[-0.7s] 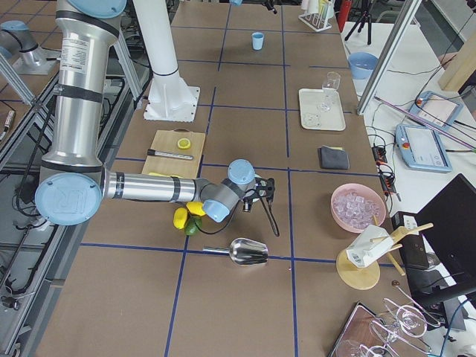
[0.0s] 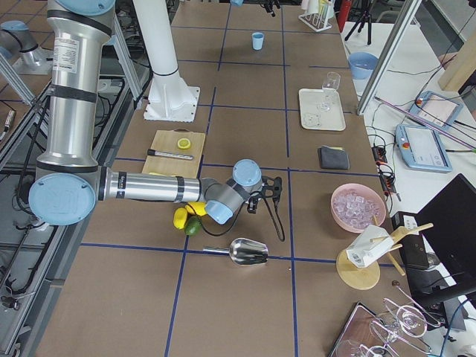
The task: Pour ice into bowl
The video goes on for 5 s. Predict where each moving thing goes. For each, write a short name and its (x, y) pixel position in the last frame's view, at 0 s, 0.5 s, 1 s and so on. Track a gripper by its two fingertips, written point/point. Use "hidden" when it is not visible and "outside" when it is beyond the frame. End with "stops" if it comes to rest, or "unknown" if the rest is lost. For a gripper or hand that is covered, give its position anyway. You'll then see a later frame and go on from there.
robot's left gripper: (280, 6)/(275, 14) (277, 3)/(274, 9) outside outside outside outside outside outside outside stops
robot's right gripper: (257, 189)/(255, 206) (264, 196)/(261, 219) (266, 214)/(267, 238) (262, 217)/(265, 242) (264, 204)/(267, 229) (261, 205)/(266, 228) (253, 204)/(258, 228) (251, 206)/(254, 230) (252, 206)/(255, 230) (251, 206)/(255, 230) (248, 209)/(251, 233)

